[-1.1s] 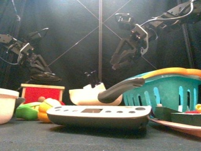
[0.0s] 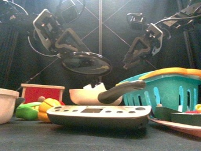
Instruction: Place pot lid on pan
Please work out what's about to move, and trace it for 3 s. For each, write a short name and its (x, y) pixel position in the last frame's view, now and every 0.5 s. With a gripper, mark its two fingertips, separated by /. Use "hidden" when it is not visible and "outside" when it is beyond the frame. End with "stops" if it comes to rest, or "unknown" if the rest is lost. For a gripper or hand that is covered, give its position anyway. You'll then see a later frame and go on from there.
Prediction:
glass pot lid with black rim: (87, 64) (97, 79) (97, 82) (95, 84) (94, 86) (95, 88) (100, 89)
cream pan with gray handle: (101, 95) (101, 95) (101, 95) (101, 94) (101, 94) (103, 94) (109, 94)
left gripper: (86, 56)/(90, 54) (99, 73)/(103, 70) (100, 77)/(104, 74) (99, 79)/(103, 76) (99, 81)/(102, 79) (101, 83)/(104, 81) (106, 84)/(109, 82)
right gripper: (124, 62)/(125, 68) (129, 58)/(130, 65) stops

